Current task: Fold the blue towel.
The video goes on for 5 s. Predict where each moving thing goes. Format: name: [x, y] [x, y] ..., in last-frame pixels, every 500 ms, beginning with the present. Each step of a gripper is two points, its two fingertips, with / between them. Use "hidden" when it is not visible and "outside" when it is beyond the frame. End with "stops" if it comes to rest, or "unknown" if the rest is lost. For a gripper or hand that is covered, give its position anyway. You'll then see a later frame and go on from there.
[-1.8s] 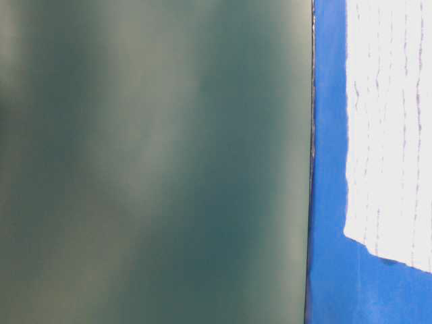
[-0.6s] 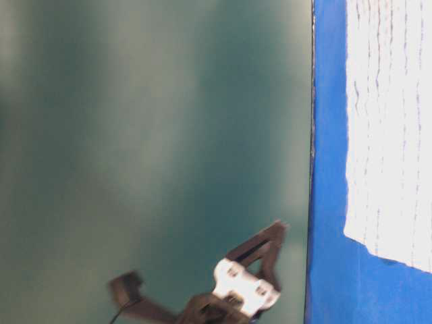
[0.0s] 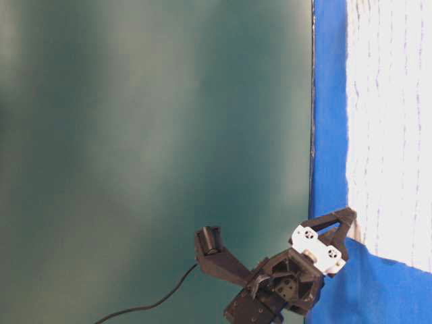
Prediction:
white towel with blue stripes: [390, 127] [390, 127] [389, 128] [387, 128] [391, 127] [402, 125] [413, 133] [414, 135] stops
left gripper: [355, 214]/[349, 209] [350, 212]/[346, 208] [349, 214]/[346, 210] [343, 213]/[341, 209] [352, 221]/[349, 217] [383, 238]/[379, 233] [431, 252]/[431, 246] [431, 246]/[431, 240] [418, 240]/[415, 233] [404, 235]/[399, 227] [396, 232]/[389, 224]

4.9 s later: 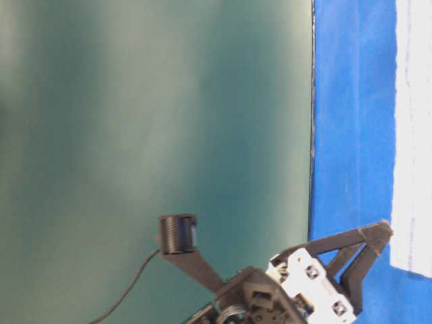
white towel with blue stripes: [414, 138] [414, 138] [414, 138] [395, 142] [368, 143] [360, 135] [353, 106] [340, 66] [328, 26] [339, 26] [376, 85]
left gripper: [392, 231]/[385, 222] [411, 237]/[405, 230] [418, 243]/[414, 236] [374, 248]/[371, 242] [322, 250]/[318, 243] [299, 227]/[294, 219] [294, 166]/[289, 160] [294, 90]/[289, 87] [294, 14]/[289, 14] [350, 6]/[346, 5] [431, 38]/[431, 33]

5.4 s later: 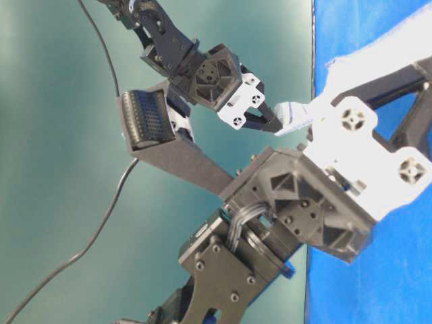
white towel with blue stripes: [381, 97] [384, 98] [385, 103] [385, 103] [385, 103] [385, 103] [385, 103] [385, 104] [384, 105] [375, 109] [372, 105]
left gripper: [431, 64]/[431, 58] [419, 101]/[416, 91] [341, 193]/[330, 182] [233, 221]/[222, 213] [221, 222]/[210, 216] [265, 173]/[255, 169] [318, 155]/[312, 152] [338, 155]/[335, 152] [335, 154]/[332, 151] [314, 153]/[311, 149] [321, 155]/[318, 150]
right gripper: [282, 127]/[279, 132] [275, 123]/[271, 128] [225, 93]/[220, 97] [192, 32]/[185, 37] [218, 15]/[210, 20] [265, 47]/[260, 51] [328, 73]/[323, 77] [339, 78]/[335, 82] [336, 76]/[333, 80] [321, 74]/[317, 78] [317, 59]/[313, 63]

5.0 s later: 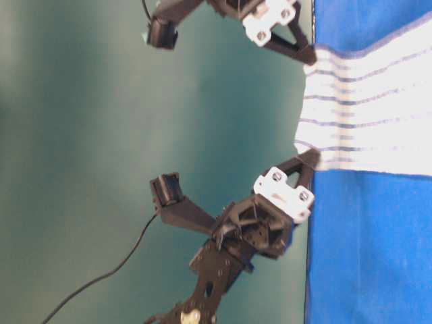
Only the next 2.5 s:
white towel with blue stripes: [371, 105] [391, 99] [406, 97] stops
left gripper: [319, 155]/[316, 150] [387, 164]/[384, 158] [431, 162]/[431, 156] [431, 178]/[426, 169] [392, 219]/[367, 203] [209, 310]/[199, 277]
right gripper: [316, 60]/[312, 64] [367, 32]/[362, 37] [423, 9]/[418, 14] [431, 9]/[423, 16] [429, 5]/[402, 20] outside

